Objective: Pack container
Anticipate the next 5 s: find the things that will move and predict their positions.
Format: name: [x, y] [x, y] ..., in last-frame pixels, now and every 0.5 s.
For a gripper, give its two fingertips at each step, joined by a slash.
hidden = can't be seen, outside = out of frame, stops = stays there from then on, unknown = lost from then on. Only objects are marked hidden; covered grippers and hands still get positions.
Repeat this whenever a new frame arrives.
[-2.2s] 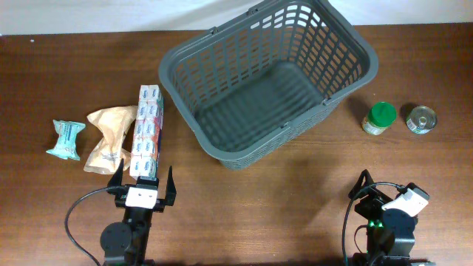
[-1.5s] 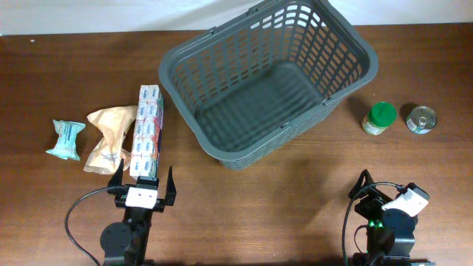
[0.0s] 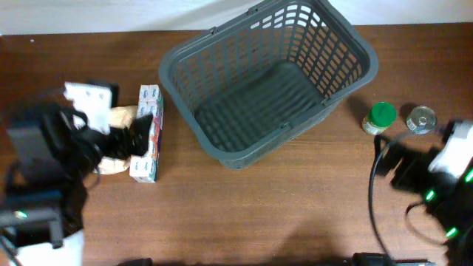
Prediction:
grey plastic basket: [268, 83] [268, 83] [268, 83] [268, 83] [268, 83] [267, 82] [266, 81] [266, 78] [269, 71] [273, 67] [275, 66]
robot's left gripper: [100, 105]/[148, 113] [88, 83]/[143, 102] [162, 138]/[162, 138] [205, 159]/[205, 159] [236, 165]/[236, 165] [253, 160]/[253, 160] [263, 171]/[263, 171] [256, 163]/[256, 163] [231, 133]/[231, 133] [217, 120]/[217, 120] [203, 120]/[205, 121]
robot's right gripper: [380, 133]/[426, 144] [387, 71]/[410, 75] [369, 59]/[369, 59] [347, 58]/[347, 58] [338, 59]/[338, 59] [338, 63]/[338, 63] [342, 77]/[342, 77] [347, 84]/[347, 84] [346, 88]/[346, 88] [333, 93]/[333, 93] [339, 68]/[339, 68]

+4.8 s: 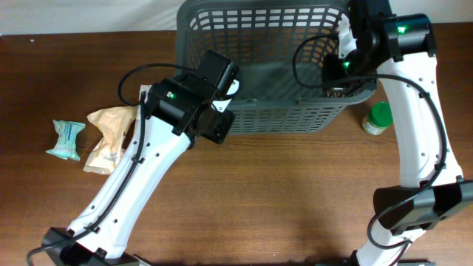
grey plastic basket: [275, 66] [275, 66] [275, 66] [275, 66] [275, 66] [264, 66] stops
robot's left gripper: [211, 119]/[212, 119] [148, 98]/[172, 105] [81, 94]/[115, 94] [88, 93]/[122, 93] [88, 92]/[122, 93] [88, 92]/[122, 93] [81, 92]/[132, 93] [66, 103]/[112, 95] [91, 108]/[128, 103] [125, 115]/[156, 119] [140, 128]/[160, 132]
robot's right gripper: [329, 85]/[329, 85] [395, 48]/[395, 48] [432, 55]/[432, 55] [395, 61]/[395, 61] [376, 51]/[377, 51] [362, 48]/[362, 48] [380, 55]/[380, 55] [459, 70]/[463, 72] outside stops

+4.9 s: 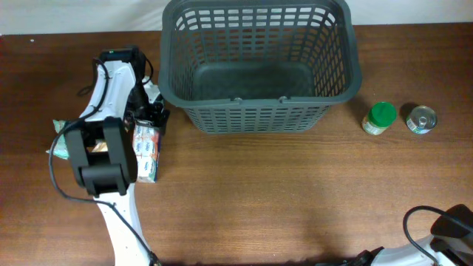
tissue multipack: [147, 133] [134, 101] hidden hidden hidden [251, 43] [245, 74] stops
robot's left gripper: [136, 125]/[164, 131] [144, 121]/[148, 122] [114, 10]/[120, 12] outside/[230, 4] [248, 41]/[249, 46] [247, 43]/[248, 50] [226, 4]/[248, 42] [24, 10]/[91, 33] [77, 118]/[116, 117] [95, 131]/[129, 130] [112, 138]/[123, 138]

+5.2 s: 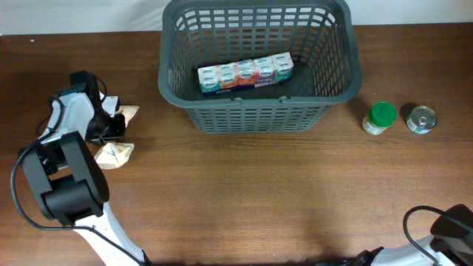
tan paper pouch: [115, 137] [171, 97] [228, 56] [268, 38] [273, 63] [278, 88] [281, 105] stops
robot's left gripper: [116, 137]/[116, 137] [78, 63]/[78, 63] outside [275, 36]/[275, 36] [287, 86]/[287, 87] [253, 44]/[270, 77] outside/[108, 15] [30, 107]/[72, 103] [49, 130]/[81, 123] [49, 138]/[81, 131] [61, 140]/[75, 137]

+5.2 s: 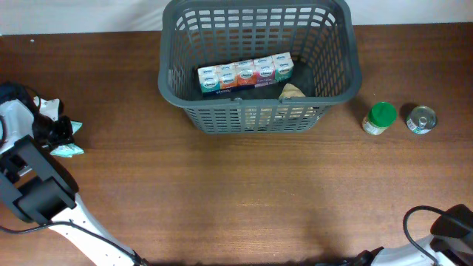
small teal packet: [67, 138] [135, 87] [223, 28] [235, 53] [228, 100] [226, 106] stops
robot's left gripper: [68, 139]/[70, 138] [53, 39]/[54, 38] [204, 0]/[205, 2] [247, 76]/[247, 77] [228, 90]/[229, 96] [200, 11]/[228, 48] [7, 13]/[65, 12] [15, 50]/[64, 41] stops
robot's right gripper: outside outside outside outside outside outside outside outside [449, 95]/[472, 125] [411, 97]/[440, 116] [414, 99]/[444, 117]

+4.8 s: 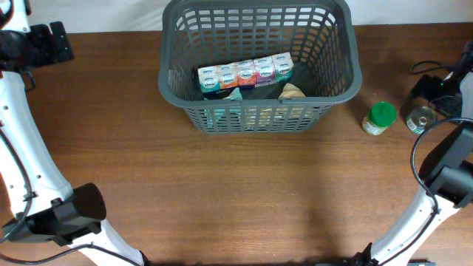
small tin can: [421, 120] [421, 120] [421, 120] [421, 120] [421, 120] [421, 121] [422, 120] [431, 102] [423, 37] [315, 26] [299, 72]
robot's right gripper: [414, 98]/[444, 117] [411, 105]/[440, 123] [409, 110]/[438, 129] [407, 113]/[434, 133] [407, 112]/[433, 132] [410, 115]/[429, 130] [409, 120]/[426, 133] [432, 96]/[451, 109] [410, 11]/[436, 20] [296, 35]/[320, 26] [283, 78]/[302, 72]

